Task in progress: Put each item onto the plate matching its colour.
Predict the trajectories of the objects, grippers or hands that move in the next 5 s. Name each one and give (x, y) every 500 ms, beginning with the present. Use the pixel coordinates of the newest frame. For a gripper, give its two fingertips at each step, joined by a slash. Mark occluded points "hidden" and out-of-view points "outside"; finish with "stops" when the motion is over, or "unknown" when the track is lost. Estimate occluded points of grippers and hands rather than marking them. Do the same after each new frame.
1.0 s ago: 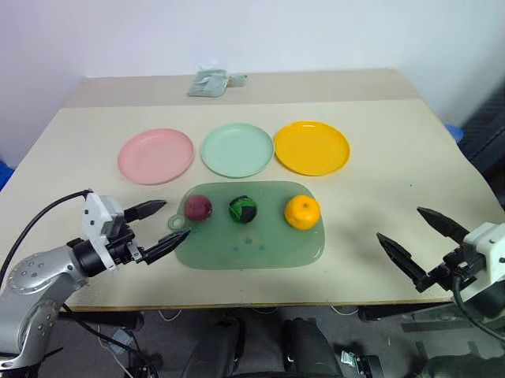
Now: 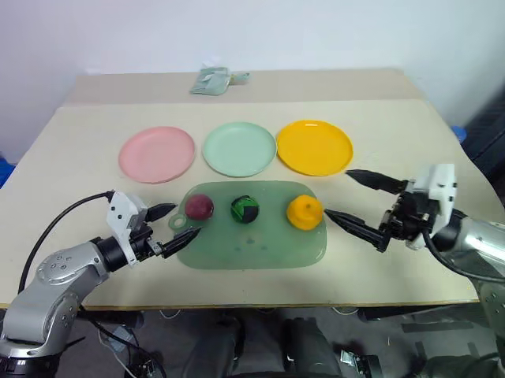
purple round fruit: (199, 207) (203, 206) (202, 203) (189, 187) (161, 156) (172, 156) (179, 158) (181, 158) (180, 158) (176, 159) (174, 160)
green and black ball: (245, 209) (248, 209) (248, 209) (248, 208) (250, 208) (245, 209) (251, 206) (253, 194) (249, 169) (240, 163) (233, 158)
left gripper: (178, 205)/(201, 228) (185, 204)/(209, 223) (195, 201)/(219, 216) (181, 184)/(206, 188) (153, 150)/(178, 147) (173, 169)/(200, 178) (224, 187)/(239, 215) (248, 183)/(263, 201) (245, 164)/(262, 180) (225, 165)/(241, 187) (204, 176)/(216, 208)
right gripper: (345, 172)/(324, 210) (327, 187)/(316, 227) (327, 183)/(315, 222) (325, 174)/(310, 213) (319, 157)/(301, 196) (307, 168)/(288, 206) (337, 209)/(315, 245) (366, 217)/(335, 249) (368, 211)/(334, 241) (341, 199)/(313, 227) (316, 187)/(294, 214)

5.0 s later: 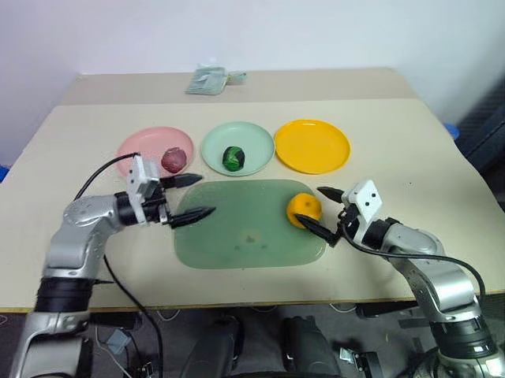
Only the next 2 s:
purple round fruit: (174, 160) (174, 160) (170, 160) (166, 161) (163, 162)
orange fruit: (303, 210) (301, 207) (299, 168) (302, 133) (305, 141)
left gripper: (204, 176)/(216, 208) (204, 190)/(217, 224) (197, 185)/(217, 216) (181, 180)/(208, 207) (170, 187)/(198, 213)
right gripper: (316, 187)/(294, 214) (307, 189)/(286, 213) (302, 154)/(281, 173) (305, 122)/(283, 135) (308, 125)/(283, 141)

